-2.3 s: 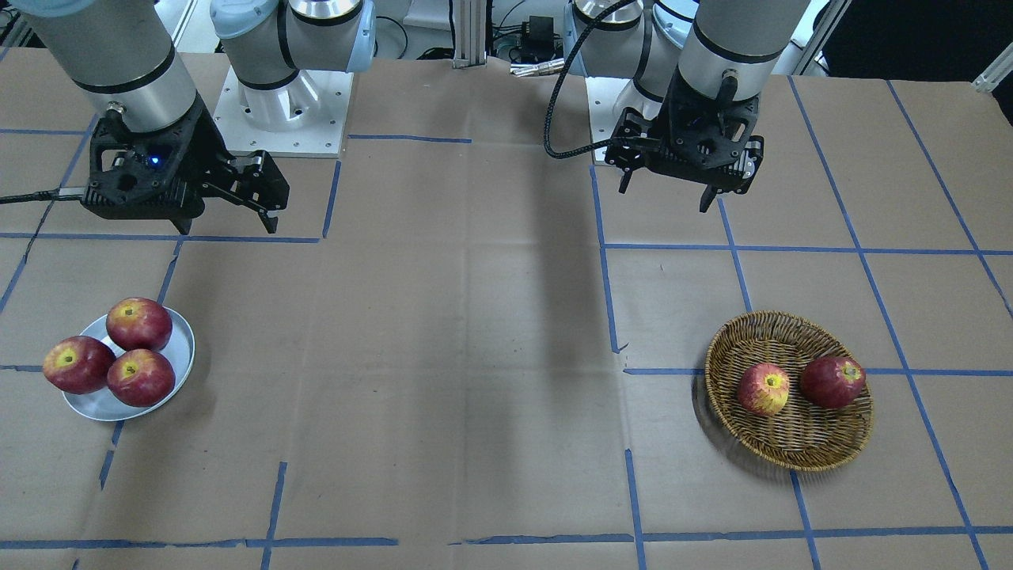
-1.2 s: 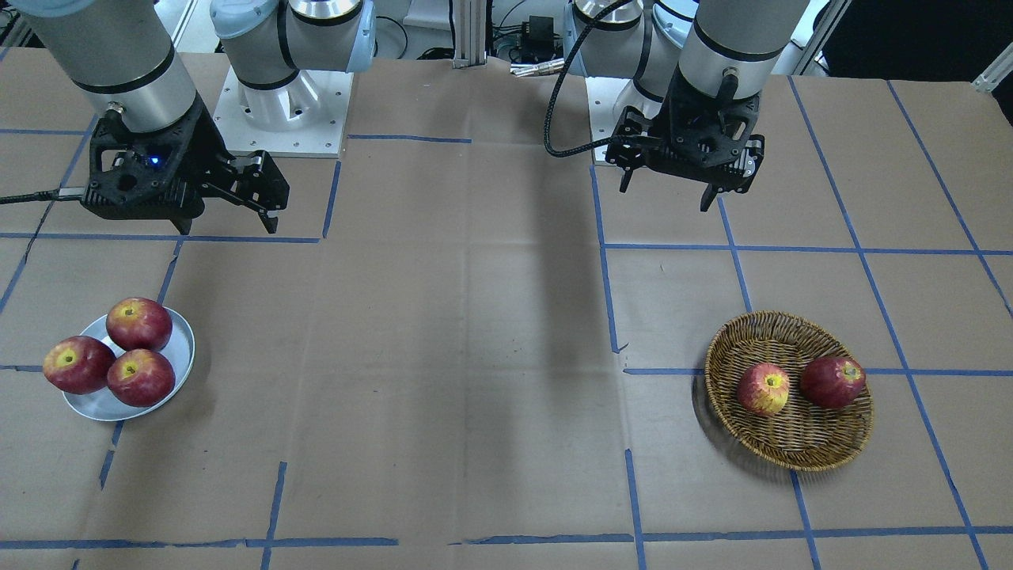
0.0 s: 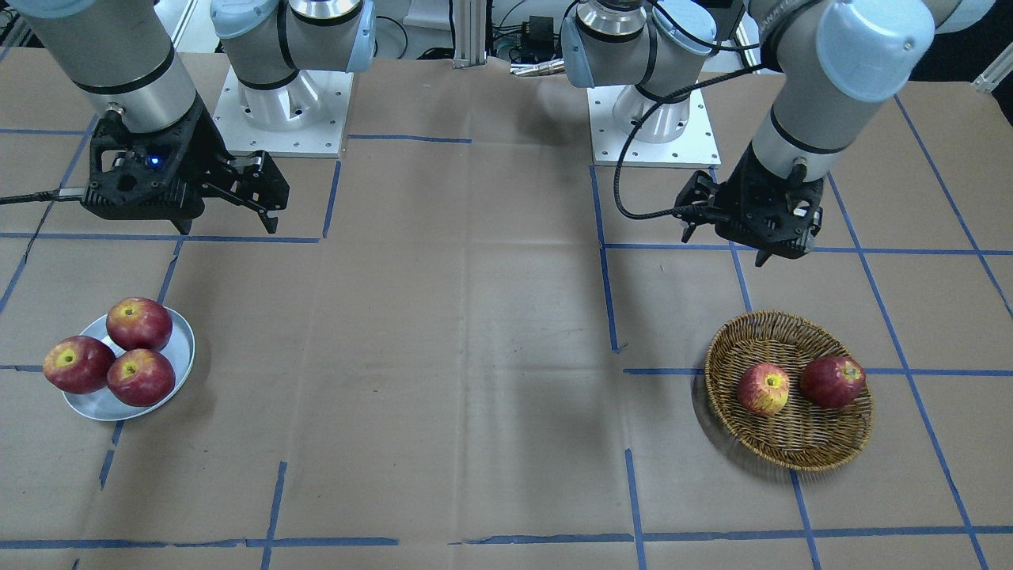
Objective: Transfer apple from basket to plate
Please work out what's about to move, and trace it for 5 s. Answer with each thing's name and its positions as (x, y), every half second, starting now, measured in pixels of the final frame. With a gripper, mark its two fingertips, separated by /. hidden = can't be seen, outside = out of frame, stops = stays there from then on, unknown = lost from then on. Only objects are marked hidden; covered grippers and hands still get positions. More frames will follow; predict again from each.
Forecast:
red-yellow apple: (765, 388) (765, 388) (765, 388) (765, 388) (765, 388) (682, 379) (597, 369) (526, 366) (488, 370) (465, 375) (461, 377)
robot's left gripper: (756, 261)/(689, 240) (791, 329)/(729, 307) (806, 387)/(747, 366) (789, 398)/(734, 377) (774, 396)/(742, 383) (753, 390)/(721, 379) (630, 372)/(597, 365) (527, 365)/(496, 359) (494, 373)/(465, 366) (478, 380)/(449, 372) (477, 384)/(444, 375)

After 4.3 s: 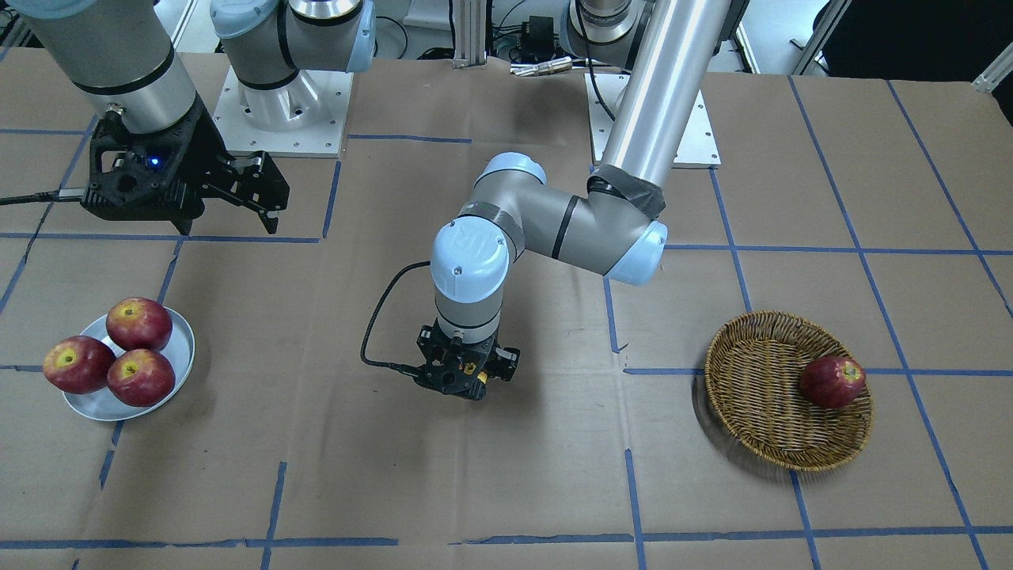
red-yellow apple: (467, 374) (462, 376) (459, 378) (459, 378) (459, 378) (459, 378) (459, 378) (459, 378) (459, 378) (459, 378) (407, 369)
robot's left gripper: (482, 378)/(454, 370) (476, 383)/(446, 375) (483, 384)/(436, 371) (522, 344)/(453, 328) (617, 249)/(536, 230) (680, 168)/(599, 148) stops
robot's right gripper: (271, 227)/(193, 228) (272, 227)/(193, 228) (271, 227)/(192, 228) (271, 227)/(193, 228) (272, 228)/(193, 229) (291, 245)/(213, 244) (400, 288)/(329, 286) (474, 333)/(411, 328) (491, 364)/(433, 358) (489, 385)/(435, 381) (480, 387)/(443, 384)

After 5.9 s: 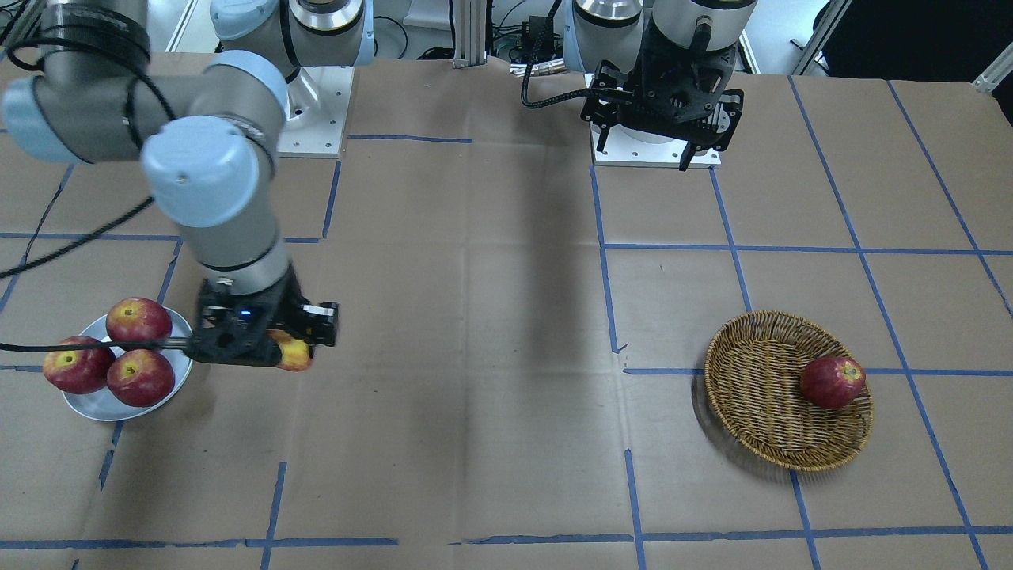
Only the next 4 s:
red-yellow apple: (286, 347) (210, 341) (133, 336) (88, 335) (91, 338) stops
robot's right gripper: (322, 352)/(284, 349) (146, 331)/(107, 330) (112, 333)/(75, 334) (118, 343)/(82, 344) (123, 341)/(61, 343) (102, 313)/(30, 316) (172, 244)/(95, 249) (259, 206)/(182, 208) (281, 201)/(206, 201)

